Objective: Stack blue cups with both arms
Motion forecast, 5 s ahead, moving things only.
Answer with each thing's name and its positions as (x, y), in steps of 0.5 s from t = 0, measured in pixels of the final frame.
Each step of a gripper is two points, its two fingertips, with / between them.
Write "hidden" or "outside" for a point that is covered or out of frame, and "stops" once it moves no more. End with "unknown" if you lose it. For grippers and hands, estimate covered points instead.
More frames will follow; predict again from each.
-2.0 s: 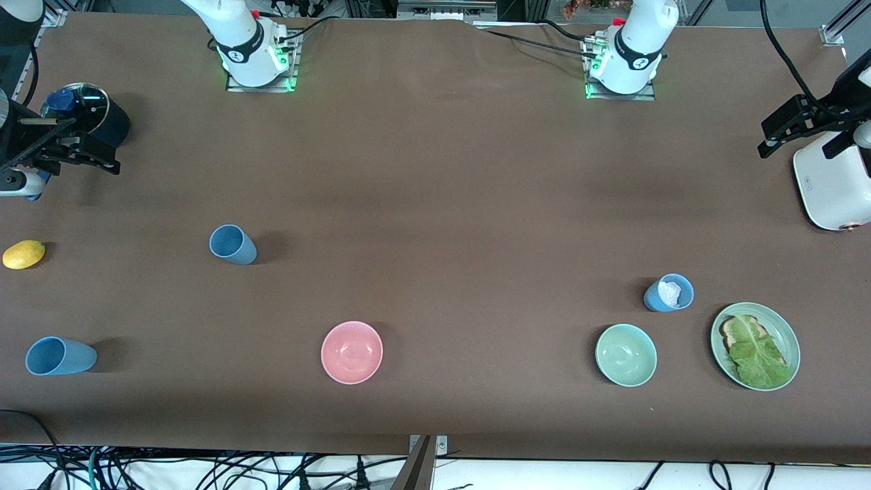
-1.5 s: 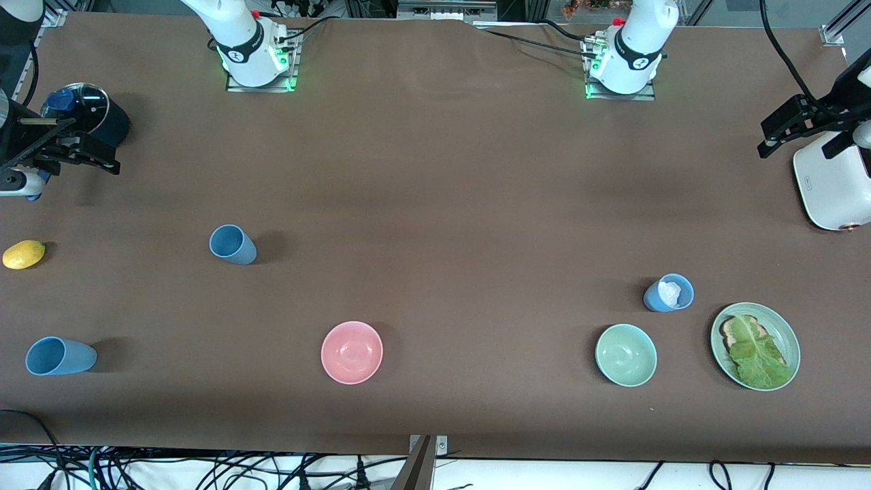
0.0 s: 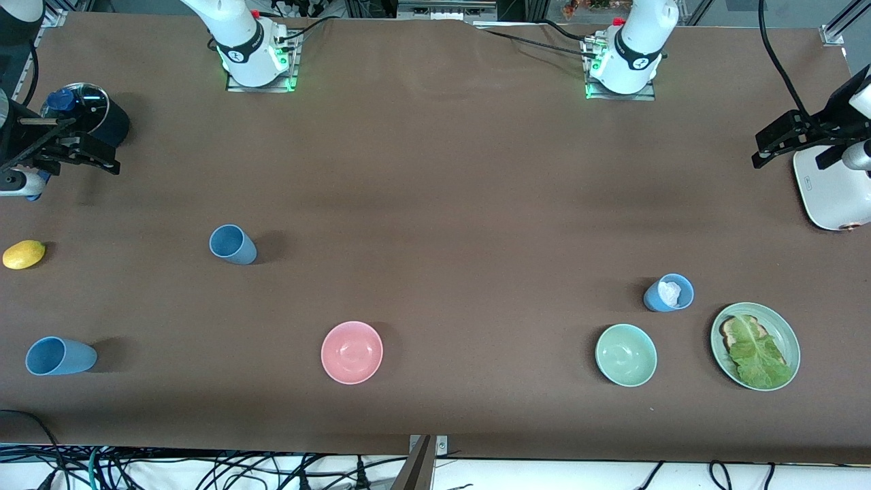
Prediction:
robot's left gripper: (756, 162)/(815, 164) (756, 163)/(815, 164) (754, 163)/(814, 165) (755, 163)/(814, 165) (753, 163)/(812, 165) (752, 164)/(811, 165) (752, 164)/(811, 165) (752, 164)/(811, 165) (752, 164)/(811, 165) (750, 174)/(808, 175) (735, 236)/(790, 237)

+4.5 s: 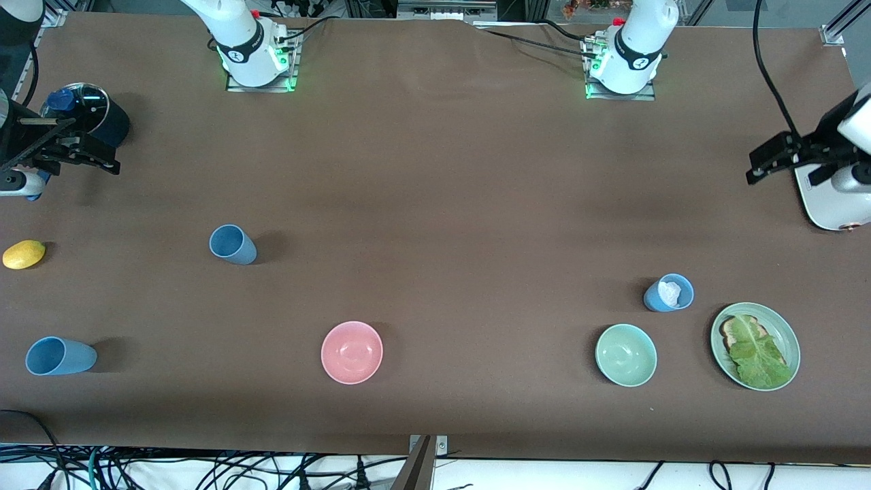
robot's left gripper: (750, 179)/(808, 181) (733, 240)/(787, 241) (715, 267)/(765, 269) (717, 274)/(764, 277) (709, 278)/(753, 281) (694, 283)/(736, 286) (684, 283)/(725, 286) (680, 288)/(719, 292) (673, 292)/(711, 295) (671, 296)/(700, 298) (682, 299)/(684, 299)

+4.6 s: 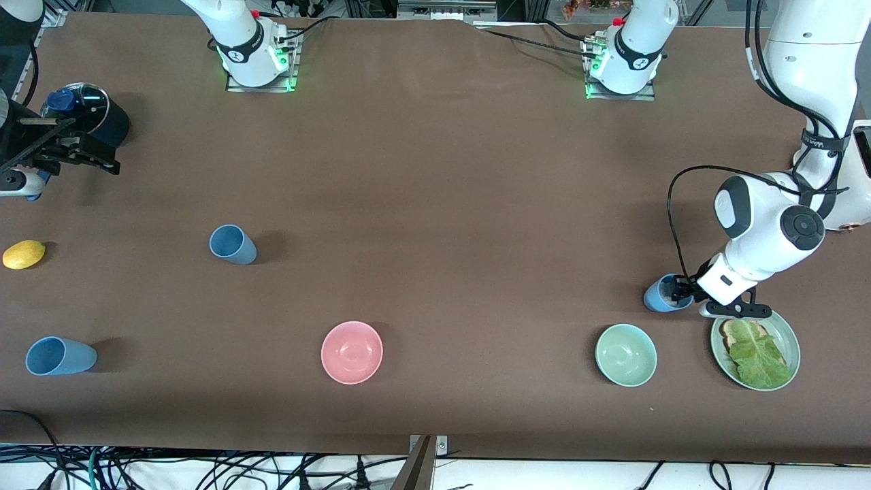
blue cup with white paper: (668, 293) (671, 295) (669, 290) (660, 282) (619, 269) (553, 254) (486, 239) (444, 239) (435, 244) stops
robot's left gripper: (674, 297)/(696, 299) (682, 299)/(684, 300) (687, 303)/(690, 303) (675, 284)/(677, 285) (630, 271)/(632, 271) (564, 256)/(566, 256) (500, 232)/(502, 231) (454, 233)/(456, 233) (445, 239)/(447, 238) (446, 245)/(449, 244) (439, 249)/(450, 245)

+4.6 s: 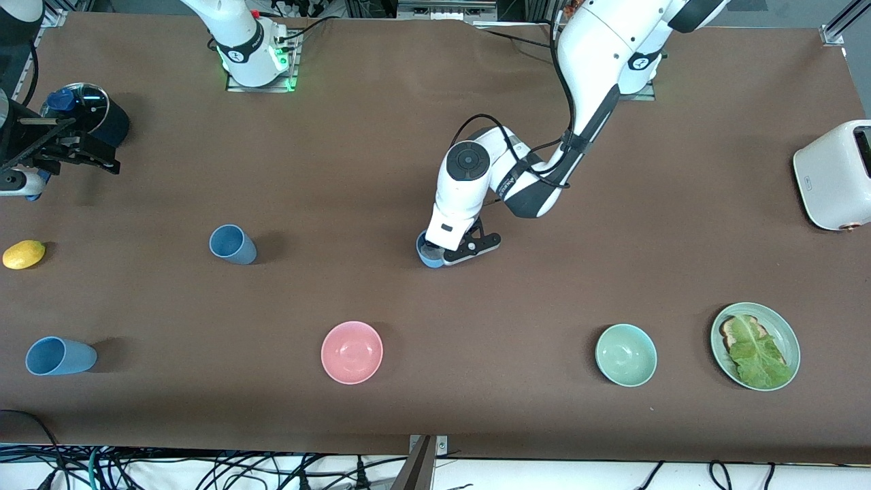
empty blue cup: (233, 245) (233, 245) (233, 245) (233, 245) (233, 245) (233, 245) (233, 243) (234, 242) (262, 243) (311, 242) (359, 241)
robot's left gripper: (444, 246)/(449, 244) (438, 250)/(451, 246) (447, 258)/(470, 247) (482, 260)/(515, 243) (548, 262)/(590, 248) (620, 256)/(668, 250) (702, 245)/(755, 249) (753, 219)/(811, 225) (756, 214)/(816, 222) (754, 213)/(814, 220) (742, 197)/(801, 205)
robot's right gripper: (61, 170)/(116, 169) (62, 170)/(116, 169) (123, 200)/(172, 196) (164, 245)/(207, 241) (171, 237)/(210, 233) (179, 236)/(217, 233) (188, 237)/(222, 234) (210, 239)/(214, 239) (218, 245)/(220, 244) (269, 244)/(271, 244) (338, 239)/(340, 239)

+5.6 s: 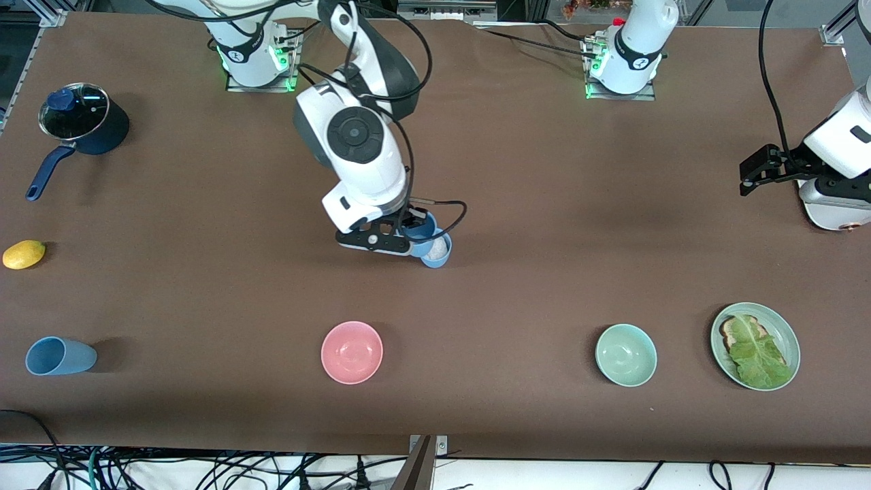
empty blue cup: (418, 233) (433, 236) stops
robot's right gripper: (397, 228)/(399, 228) (410, 229)/(412, 230) (411, 233)/(413, 233) (406, 235)/(420, 237) (371, 230)/(413, 236) (275, 232)/(322, 234) (186, 233)/(232, 238) (76, 158)/(130, 162) (74, 144)/(127, 148) (82, 144)/(132, 149) (80, 148)/(130, 153)

